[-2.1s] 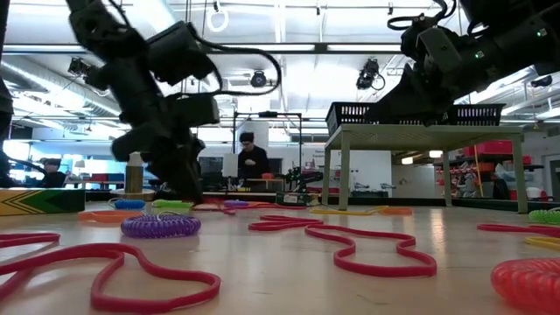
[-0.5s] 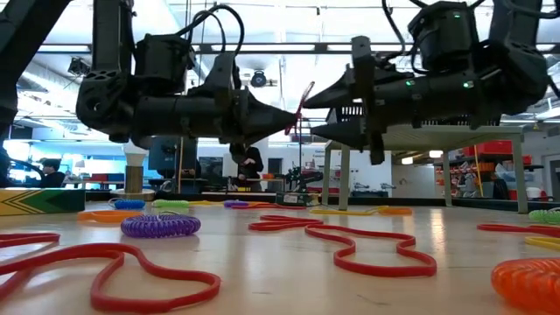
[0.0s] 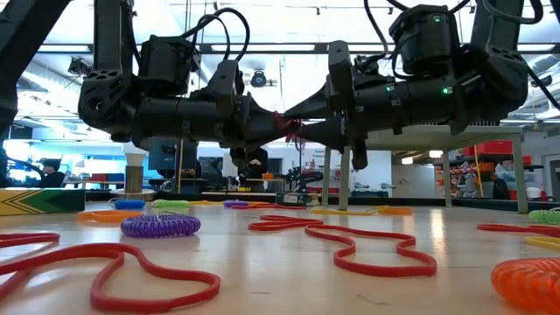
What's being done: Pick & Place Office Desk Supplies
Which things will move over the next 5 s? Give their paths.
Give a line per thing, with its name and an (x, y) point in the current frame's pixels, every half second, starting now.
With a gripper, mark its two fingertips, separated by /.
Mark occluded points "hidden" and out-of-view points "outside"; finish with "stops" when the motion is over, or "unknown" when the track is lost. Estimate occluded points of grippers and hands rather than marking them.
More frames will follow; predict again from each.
red rubber band: (291, 129) (295, 120) (325, 79) (388, 43) (434, 64) (446, 90) hidden hidden hidden hidden hidden
robot's left gripper: (297, 128)/(297, 128) (293, 143)/(294, 135) (266, 148)/(264, 135) (276, 143)/(275, 130) (291, 126)/(291, 111) (303, 110)/(304, 94) (307, 103)/(308, 87) stops
robot's right gripper: (285, 115)/(291, 130) (288, 121)/(288, 122) (320, 76)/(320, 76) (392, 29)/(392, 29) (435, 66)/(435, 66) (445, 101)/(446, 100) (452, 110)/(453, 110) (453, 109)/(460, 105) (454, 75)/(455, 75) (452, 68)/(452, 69) (528, 73)/(528, 74)

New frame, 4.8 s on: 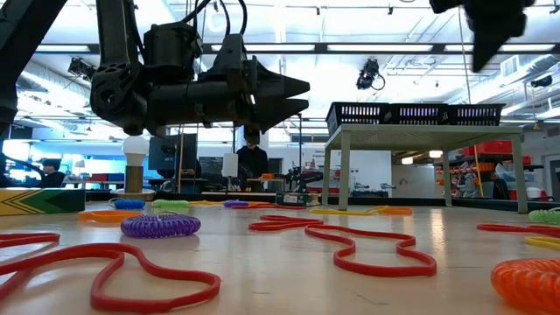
yellow Crayola crayon box: hidden hidden hidden hidden hidden hidden hidden (480, 136) (436, 168) (427, 178) (430, 186)
robot's right gripper: (479, 72)/(479, 72) outside outside outside outside outside outside (508, 95)/(508, 95) (427, 140)/(427, 140) (429, 151)/(429, 150) (437, 156)/(433, 149)

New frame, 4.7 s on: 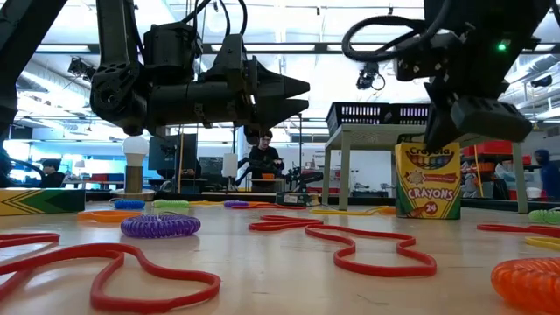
yellow Crayola crayon box: (428, 179) (431, 191) (433, 202) (437, 203) (442, 188) (425, 174) (419, 171) stops
robot's right gripper: (434, 156)/(432, 151) (447, 164)/(441, 156) (432, 192)/(427, 179) (446, 209)/(443, 198) (446, 157)/(446, 157) (421, 109)/(421, 109) (420, 133)/(420, 133) (418, 128)/(418, 128) (417, 132)/(417, 132) (414, 132)/(415, 134) (418, 133)/(418, 137)

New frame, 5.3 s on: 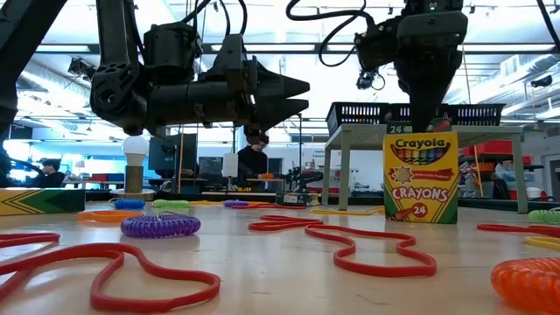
robot's right gripper: (420, 135)/(420, 135) (414, 136)/(414, 136) (412, 109)/(412, 109) (410, 127)/(410, 127) (420, 139)/(420, 139) (417, 123)/(417, 123) (418, 122)/(418, 123) (415, 131)/(415, 134) (412, 133)/(412, 140) (412, 129)/(413, 145) (412, 133)/(414, 148)

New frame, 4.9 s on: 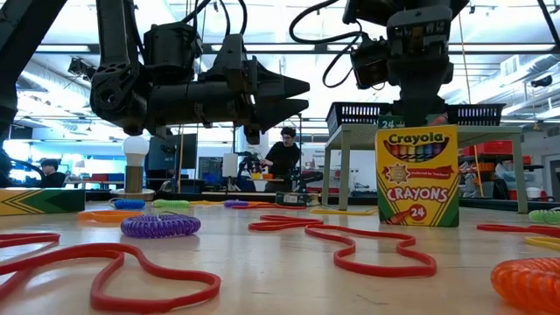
yellow Crayola crayon box: (417, 173) (417, 174) (416, 174) (415, 174) (414, 174) (414, 174) (414, 174) (416, 174) (416, 174) (401, 127) (386, 79)
robot's left gripper: (307, 104)/(308, 87) (309, 104)/(307, 83) (311, 112)/(308, 89) (352, 141)/(354, 126) (390, 169)/(395, 160) (391, 168)/(394, 162) (391, 168)/(394, 162) (391, 167)/(394, 161) (371, 162)/(372, 152) (308, 114)/(306, 95) (267, 103)/(266, 94)
robot's right gripper: (413, 133)/(414, 148) (412, 133)/(414, 148) (411, 133)/(412, 149) (411, 133)/(412, 150) (409, 133)/(409, 150) (397, 115)/(397, 130) (413, 114)/(403, 133) (418, 139)/(412, 148) (416, 141)/(412, 146) (403, 85)/(397, 91) (379, 39)/(376, 42)

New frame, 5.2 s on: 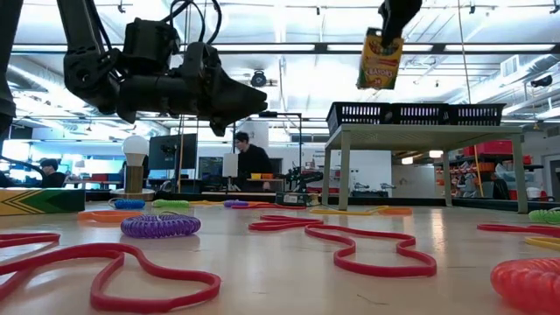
yellow Crayola crayon box: (381, 60) (402, 85) (401, 103) (402, 111) (401, 114) (400, 115) stops
robot's right gripper: (384, 47)/(382, 48) (402, 75)/(401, 75) (401, 93)/(399, 93) (401, 102)/(399, 102) (400, 103)/(397, 102) (397, 103)/(393, 100) (395, 102)/(393, 101) (390, 100)/(389, 99) (393, 100)/(391, 99) (393, 100)/(390, 98) (386, 83)/(384, 79)

